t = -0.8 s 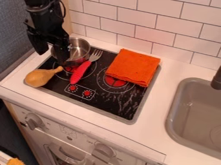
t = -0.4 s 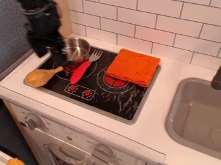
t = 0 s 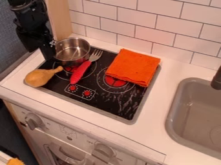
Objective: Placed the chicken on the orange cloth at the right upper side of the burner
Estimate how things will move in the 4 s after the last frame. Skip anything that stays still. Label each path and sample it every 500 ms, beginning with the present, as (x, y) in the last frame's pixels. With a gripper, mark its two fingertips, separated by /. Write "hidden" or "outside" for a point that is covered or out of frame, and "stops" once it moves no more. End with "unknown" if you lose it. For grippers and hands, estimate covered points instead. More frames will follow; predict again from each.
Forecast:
toy chicken drumstick: (41, 77) (40, 78) (39, 79) (39, 80) (53, 72) (71, 61) (97, 50) (109, 55) (116, 59)
black robot gripper: (31, 51)/(50, 60) (34, 58)/(50, 66) (38, 66)/(51, 73) (41, 73)/(51, 79) (57, 67)/(67, 72) (76, 57)/(86, 61) (103, 45)/(111, 48) (114, 43)/(123, 46) (120, 41)/(131, 45)

